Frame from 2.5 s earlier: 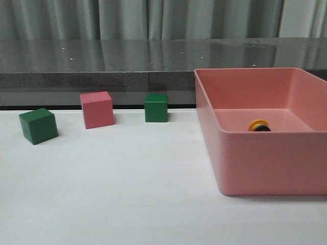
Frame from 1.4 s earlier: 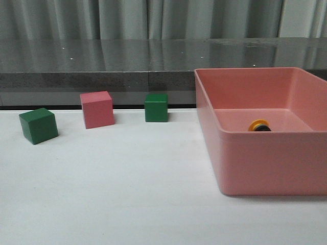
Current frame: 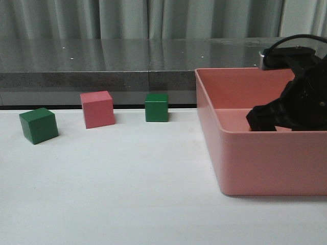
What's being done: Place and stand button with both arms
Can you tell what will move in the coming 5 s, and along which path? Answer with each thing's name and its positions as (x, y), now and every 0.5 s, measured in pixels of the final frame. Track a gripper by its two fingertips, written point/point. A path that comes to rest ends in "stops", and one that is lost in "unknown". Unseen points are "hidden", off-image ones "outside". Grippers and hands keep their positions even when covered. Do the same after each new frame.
yellow-capped push button: (262, 132) (234, 134) (167, 137) (100, 141) (101, 155) stops
robot's right gripper: (260, 141)/(295, 137) (266, 121)/(286, 119) (158, 59)/(170, 50) (106, 146)/(112, 131) (102, 161)/(112, 140) (110, 83)/(118, 76) outside outside outside stops

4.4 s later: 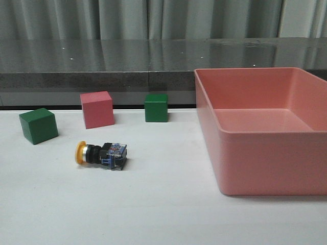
yellow-capped push button: (101, 155) (101, 155) (101, 155) (101, 155) (101, 155) (101, 155) (101, 155) (101, 155) (93, 121) (75, 95) (69, 106)
robot's left gripper: outside outside outside (26, 88)/(40, 108) (79, 100)/(78, 121) (95, 128)/(93, 149) (101, 142)/(99, 165) (104, 155)/(104, 169) (103, 141)/(103, 151) (64, 84)/(56, 95) (75, 99)/(62, 110)

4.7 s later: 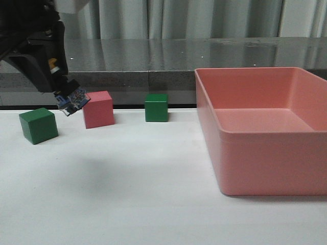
yellow-capped push button: (65, 87) (71, 119) (76, 144) (73, 146) (70, 149) stops
robot's left gripper: (59, 77)/(49, 89) (82, 123)/(68, 134) (81, 130)/(67, 141) (82, 125)/(54, 145) (6, 87)/outside outside outside outside stops

